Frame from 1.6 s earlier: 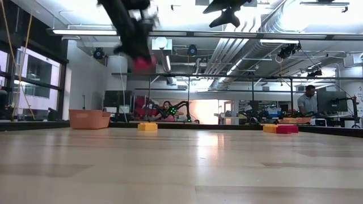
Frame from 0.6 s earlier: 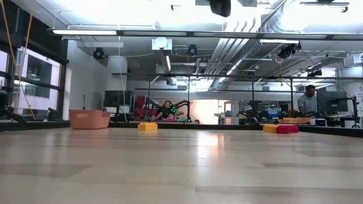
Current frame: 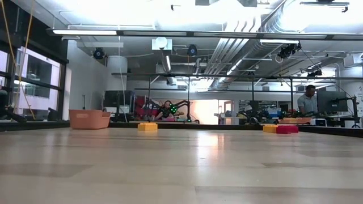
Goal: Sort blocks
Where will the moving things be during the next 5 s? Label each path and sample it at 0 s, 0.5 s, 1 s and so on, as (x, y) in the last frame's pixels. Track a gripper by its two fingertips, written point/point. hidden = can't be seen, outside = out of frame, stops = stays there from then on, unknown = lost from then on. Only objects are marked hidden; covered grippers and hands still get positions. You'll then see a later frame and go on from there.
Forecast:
small red block: (283, 130) (283, 130) (283, 130) (283, 130) (283, 130) (283, 130) (283, 130) (282, 130) (278, 130) (277, 130) (275, 130)
robot's left gripper: outside (112, 22)/outside (150, 13)/outside (166, 53)/(171, 32) (162, 49)/(169, 37) (157, 52)/(164, 42) stops
robot's right gripper: outside outside (225, 50)/(236, 57) (260, 92)/(268, 93) (276, 109)/(285, 111) (284, 114)/(285, 114) (292, 118)/(292, 118) (292, 126)/(292, 126) (305, 119)/(305, 119) (295, 118)/(295, 118) (294, 122)/(294, 122)

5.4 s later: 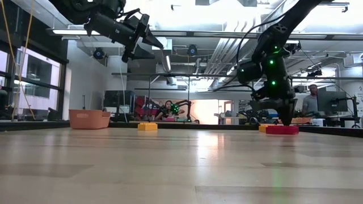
long red block: (286, 130) (272, 132) (260, 133) (260, 133) (260, 133) (260, 133) (263, 133) (267, 133) (272, 107) hidden hidden
robot's left gripper: (155, 57)/(162, 47) (155, 58)/(162, 48) (155, 58)/(162, 48) (156, 57)/(163, 47) (157, 58)/(163, 48) (161, 55)/(166, 42) (168, 48)/(171, 32) (185, 30)/(190, 8) (201, 7)/outside outside outside
robot's right gripper: (289, 124)/(289, 124) (277, 128)/(277, 128) (242, 110)/(242, 110) (249, 97)/(249, 97) (252, 112)/(270, 114) (253, 127)/(273, 129) (259, 139)/(278, 139) (281, 142)/(281, 141) (276, 109)/(276, 109) (230, 0)/(230, 0) outside

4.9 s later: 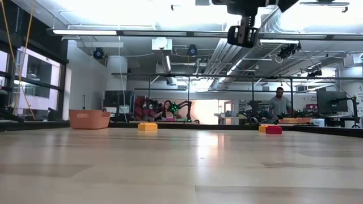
long red block: hidden hidden (210, 130) (214, 134) (215, 137) (211, 139) (210, 139) (194, 105) hidden hidden hidden
robot's left gripper: outside outside outside (183, 12)/outside (227, 97)/(223, 94) (227, 126)/(229, 129) (213, 136)/(214, 142) (196, 136)/(197, 136) (111, 37)/(110, 31) outside outside

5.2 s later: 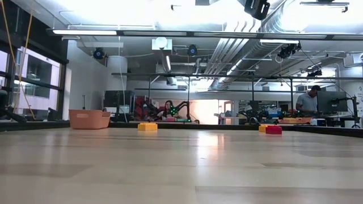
curved red block: hidden hidden hidden hidden hidden (284, 136) (265, 135) (265, 135) (255, 135) (189, 137) (176, 138)
robot's left gripper: outside (96, 26)/(106, 19) outside (180, 11)/(180, 11) (178, 14)/(178, 14) (171, 16)/(171, 16) (162, 22)/(162, 22) (162, 22)/(162, 22) (163, 23)/(163, 23) (178, 71)/(178, 71) (182, 87)/(182, 87)
robot's right gripper: outside (341, 55)/(341, 55) outside outside outside (254, 123)/(254, 123) (267, 110)/(267, 110) (273, 128)/(273, 128) (256, 140)/(256, 140) (236, 119)/(236, 119) (266, 58)/(266, 58)

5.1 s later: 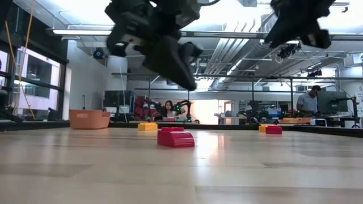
curved red block: (176, 138) (176, 138) (175, 133) (159, 105) (105, 46) hidden hidden hidden hidden hidden hidden
robot's left gripper: (192, 89)/(190, 89) (183, 110)/(163, 111) (187, 146)/(161, 151) (163, 108)/(158, 107) (79, 61)/(79, 55) outside outside outside (44, 35)/outside outside outside
robot's right gripper: (270, 48)/(270, 48) (272, 41)/(272, 41) (270, 43)/(270, 43) (270, 44)/(270, 44) (269, 50)/(269, 50) (263, 55)/(263, 55) (262, 55)/(262, 55) (257, 45)/(257, 45) (250, 34)/(250, 34) (253, 37)/(253, 37) (254, 38)/(254, 38)

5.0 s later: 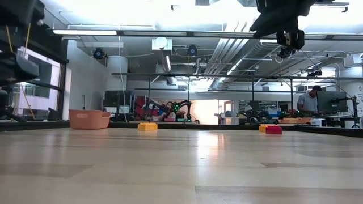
long yellow block: hidden (1, 124) (134, 42) (163, 46) (175, 49) (192, 47) (221, 51) hidden hidden hidden hidden
robot's left gripper: outside outside (137, 47)/(135, 44) (166, 56)/(166, 55) (180, 48)/(180, 48) (184, 46)/(185, 45) (158, 46)/(155, 44) (145, 34)/(149, 17) (148, 36)/(152, 16) stops
robot's right gripper: (254, 38)/(254, 38) (254, 34)/(254, 34) (208, 23)/(208, 24) (174, 31)/(183, 47) (178, 40)/(188, 57) (183, 48)/(185, 51) (202, 58)/(202, 58) outside outside outside outside

